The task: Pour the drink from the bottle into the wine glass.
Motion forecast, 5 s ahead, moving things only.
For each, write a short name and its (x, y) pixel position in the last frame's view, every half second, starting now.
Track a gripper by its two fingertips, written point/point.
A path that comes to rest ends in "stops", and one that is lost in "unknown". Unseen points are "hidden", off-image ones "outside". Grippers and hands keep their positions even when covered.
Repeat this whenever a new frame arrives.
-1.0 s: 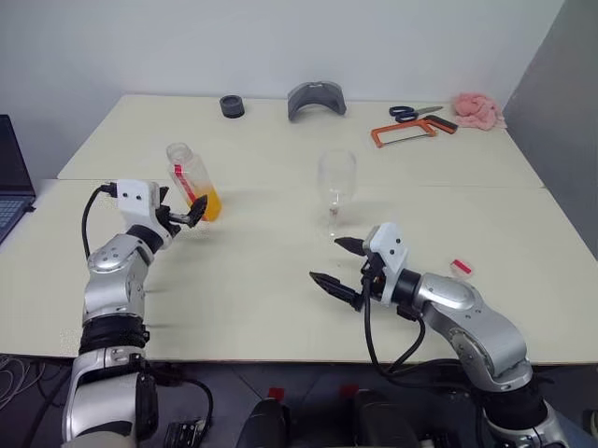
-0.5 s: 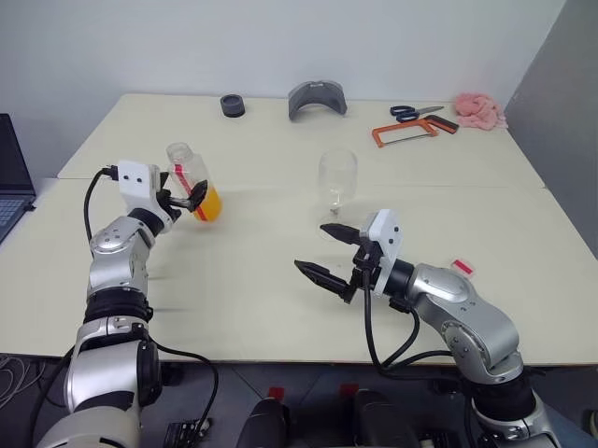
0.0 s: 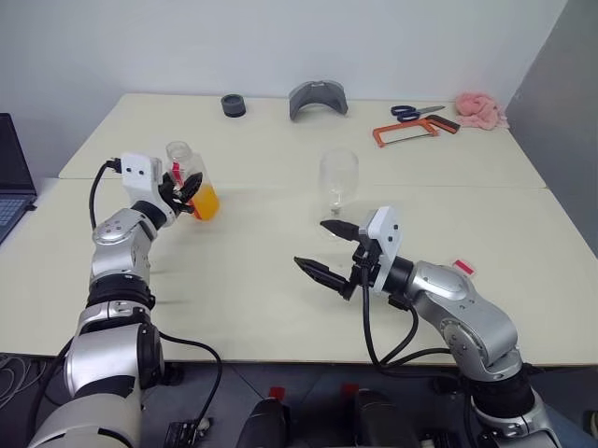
clear plastic bottle with red stripe: (195, 184) (239, 158) (291, 128) (309, 124) (312, 122) (314, 118) (314, 113) (313, 111) (312, 110) (311, 109) (309, 106)
left gripper: (202, 172)/(169, 171) (251, 152)/(221, 147) (304, 136)/(282, 111) (311, 134)/(315, 106) (315, 134)/(321, 108) (318, 131)/(327, 105) (318, 126)/(329, 100) (318, 125)/(328, 99) (317, 125)/(328, 99) (317, 124)/(329, 99) (313, 122)/(325, 98)
right gripper: (293, 258)/(320, 222) (344, 231)/(375, 200) (364, 204)/(396, 180) (360, 203)/(391, 176) (387, 203)/(414, 174) (403, 203)/(427, 173) (405, 202)/(428, 170) (409, 201)/(432, 166) stops

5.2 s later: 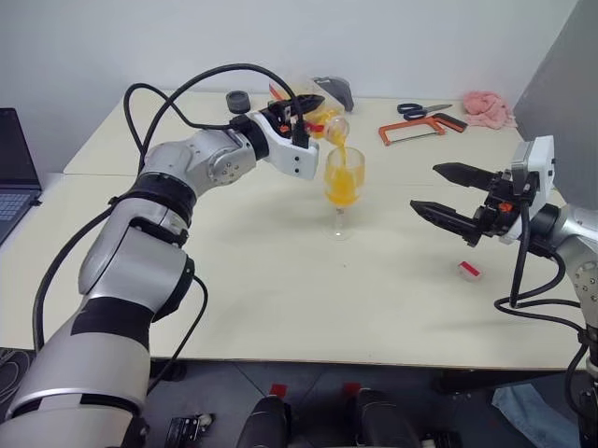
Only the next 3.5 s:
clear plastic bottle with red stripe: (307, 105) (307, 101) (307, 100) (309, 115) (235, 175) (223, 178) (211, 181) (202, 184)
left gripper: (311, 122)/(324, 98) (310, 118)/(326, 95) (310, 117)/(326, 93) (314, 122)/(314, 94) (244, 167)/(214, 163) (237, 183)/(203, 179) (230, 200)/(193, 194) (224, 213)/(184, 206)
right gripper: (409, 202)/(433, 167) (409, 204)/(431, 168) (405, 209)/(427, 174) (389, 206)/(415, 173) (333, 231)/(359, 196) (332, 234)/(361, 205) (331, 237)/(363, 214) (331, 240)/(364, 221)

